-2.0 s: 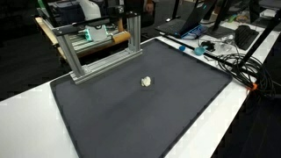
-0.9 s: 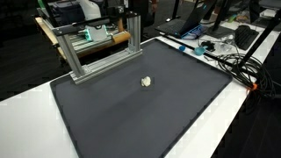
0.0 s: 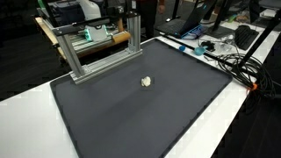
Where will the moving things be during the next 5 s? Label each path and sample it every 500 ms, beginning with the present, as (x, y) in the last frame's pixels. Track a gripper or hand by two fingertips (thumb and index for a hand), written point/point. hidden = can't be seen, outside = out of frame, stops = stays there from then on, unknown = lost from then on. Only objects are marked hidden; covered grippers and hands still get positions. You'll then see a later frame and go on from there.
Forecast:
person's hand: (159, 11)/(161, 14) (160, 11)/(161, 14) (158, 11)/(160, 13) (155, 10)/(157, 12) (152, 9)/(154, 11) stops
gripper: outside outside outside outside (111, 0)/outside (111, 2)/outside (112, 6)/(126, 3) (112, 9)/(126, 6) stops

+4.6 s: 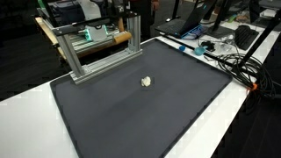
wooden dough roller: (122, 30) (122, 30) (122, 30) (122, 30) (122, 30) (122, 30) (122, 30) (122, 30) (124, 30) (136, 30) (142, 31)
person's hand: (152, 8)/(154, 11) (152, 9)/(154, 11) (152, 9)/(155, 11) (153, 9)/(155, 11) (153, 9)/(155, 11) (154, 8)/(156, 11) (153, 8)/(155, 11) (153, 8)/(155, 11) (152, 8)/(155, 11) (156, 6)/(158, 9) (166, 14)/(167, 17)
gripper: (113, 9)/(126, 6) (114, 8)/(127, 6) (114, 9)/(127, 7) (114, 9)/(125, 8) (115, 9)/(124, 8) (116, 9)/(122, 8) (116, 9)/(123, 8) (116, 9)/(123, 8) (117, 8)/(124, 8) (129, 3)/(137, 2) (137, 7)/(144, 5)

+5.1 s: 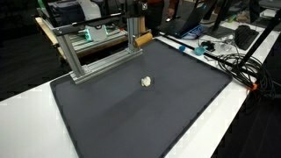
wooden dough roller: (142, 32) (147, 36) (151, 44) (149, 58) (145, 64) (145, 68) (145, 70) (147, 72) (150, 75) (153, 72) (153, 67)
gripper: (137, 7)/(144, 5) (137, 8)/(144, 6) (147, 18)/(155, 16) (142, 37)/(150, 35) (140, 42)/(148, 39) (141, 50)/(148, 48) (141, 52)/(148, 50) (142, 55)/(149, 52) (144, 58)/(152, 55) (148, 53)/(155, 49) (144, 47)/(152, 43)

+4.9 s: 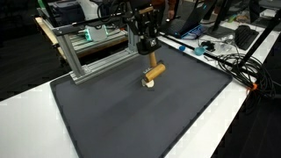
wooden dough roller: (153, 66) (151, 69) (149, 71) (148, 73) (147, 73) (146, 72) (144, 71) (144, 71) (141, 70) (140, 63) (142, 48)
gripper: (146, 44)/(154, 41) (144, 53)/(151, 50) (141, 55)/(148, 52) (141, 55)/(148, 52) (140, 55)/(147, 52) (138, 54)/(145, 51) (138, 54)/(145, 51) (137, 53)/(144, 51) (136, 53)/(143, 50) (136, 50)/(143, 47) (138, 16)/(142, 13)

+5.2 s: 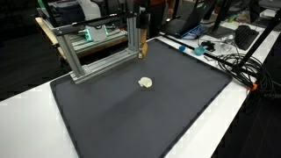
wooden dough roller: (143, 43) (143, 60) (146, 59) (151, 61) (148, 68) (145, 72) (143, 75) (144, 74) (146, 73) (148, 71) (153, 68)
gripper: (142, 17)/(145, 16) (148, 35)/(148, 34) (151, 36)/(148, 34) (158, 40)/(153, 36) (154, 48)/(149, 44) (148, 55)/(143, 51) (149, 57)/(144, 53) (153, 55)/(148, 52) (155, 54)/(149, 51) (156, 53)/(151, 49) (160, 52)/(154, 48)

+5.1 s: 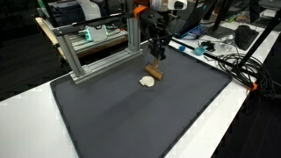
wooden dough roller: (155, 67) (154, 65) (150, 68) (148, 71) (147, 72) (143, 74) (137, 78) (140, 74) (146, 61) (142, 64) (149, 63)
gripper: (161, 51)/(155, 47) (159, 46)/(153, 42) (154, 52)/(149, 48) (154, 54)/(149, 50) (154, 55)/(149, 51) (153, 56)/(148, 51) (148, 61)/(144, 57) (149, 55)/(146, 51) (151, 39)/(149, 35) (145, 42)/(147, 38) (151, 43)/(153, 38)

